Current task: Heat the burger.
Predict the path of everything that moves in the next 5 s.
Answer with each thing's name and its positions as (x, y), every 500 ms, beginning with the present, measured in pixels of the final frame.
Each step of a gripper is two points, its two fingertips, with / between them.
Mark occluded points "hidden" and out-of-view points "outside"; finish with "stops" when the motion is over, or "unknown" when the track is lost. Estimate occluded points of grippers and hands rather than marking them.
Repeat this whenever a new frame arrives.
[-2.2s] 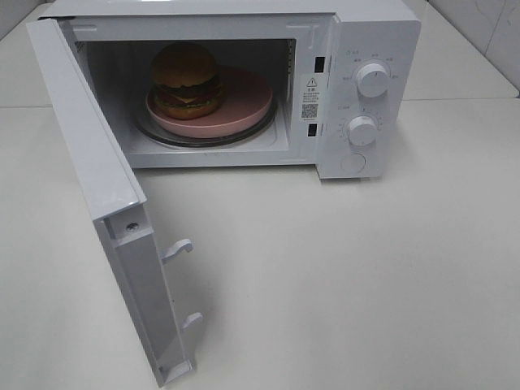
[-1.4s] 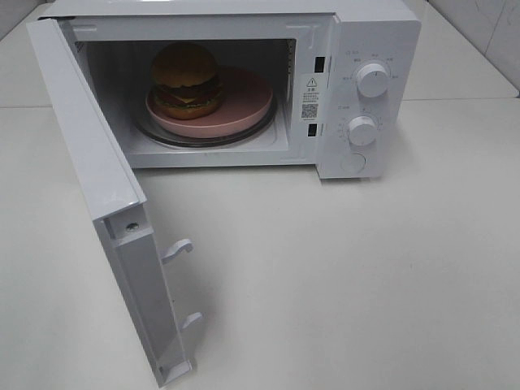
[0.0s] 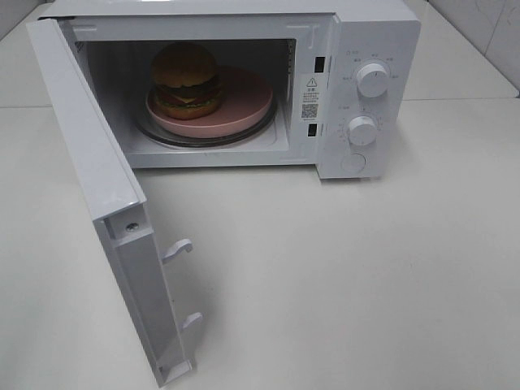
white microwave door: (106, 184) (106, 184) (106, 184) (106, 184) (119, 178) (132, 172) (180, 124) (194, 112) (193, 112) (194, 109) (195, 105)
left gripper: outside outside outside outside outside (76, 128)/(78, 134) (115, 120)/(118, 126) (156, 105)/(159, 111) (197, 93)/(200, 98) (238, 90)/(241, 94) (279, 86)/(282, 90)

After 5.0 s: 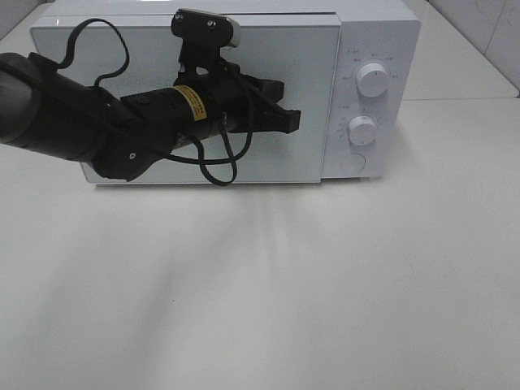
left gripper: (279, 86)/(282, 90) (293, 83)/(296, 87) (343, 146)/(347, 150) (261, 192)/(267, 195) (160, 221)/(168, 222) (23, 215)/(30, 214) outside outside outside outside outside

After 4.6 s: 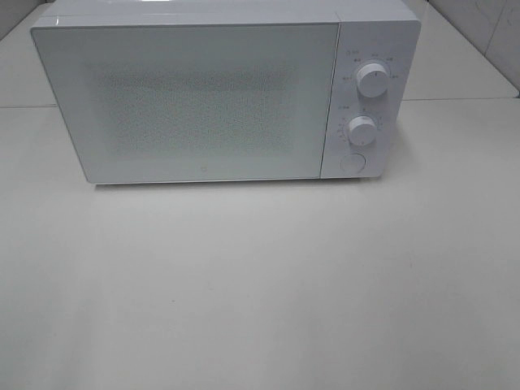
right gripper: outside outside outside outside outside outside outside outside outside (473, 86)/(511, 92) (417, 107)/(475, 117)

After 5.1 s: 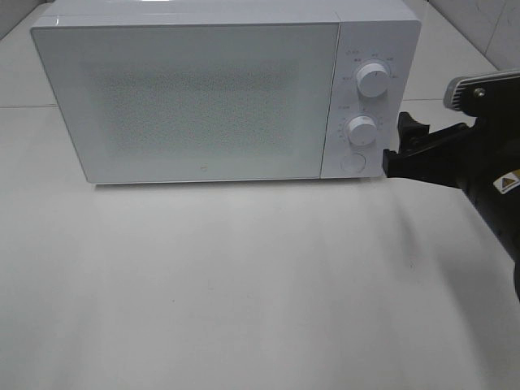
right gripper: (403, 117)/(463, 126) (354, 137)/(413, 144) (353, 132)/(409, 139) (344, 129)/(399, 134) (336, 126)/(388, 129) (335, 127)/(387, 129) (334, 128)/(385, 130) (338, 128)/(380, 130) (348, 127)/(373, 132) (356, 120)/(364, 141) (362, 117)/(357, 144)

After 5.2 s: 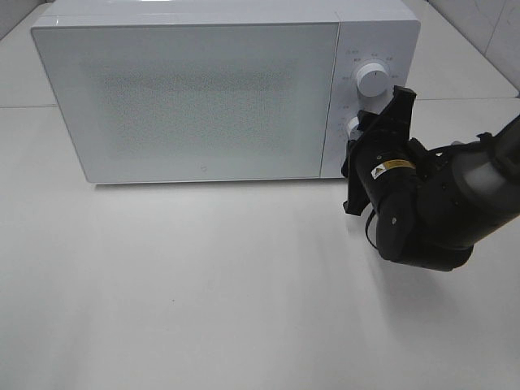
right gripper: (364, 116)/(355, 144) (364, 116)/(355, 144) (378, 111)/(362, 162) (383, 100)/(369, 158) (395, 92)/(391, 156) (378, 85)/(387, 125) (375, 95)/(394, 116) (426, 176)/(440, 193) (457, 224)/(468, 239) outside outside

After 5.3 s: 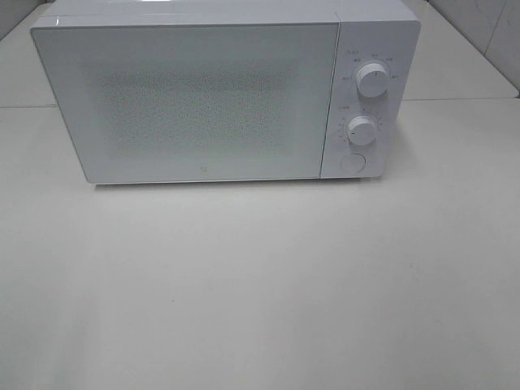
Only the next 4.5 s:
right gripper: outside outside outside outside outside outside (501, 107)/(503, 114) (447, 142)/(447, 150) (402, 156)/(402, 163) (368, 164)/(368, 171)

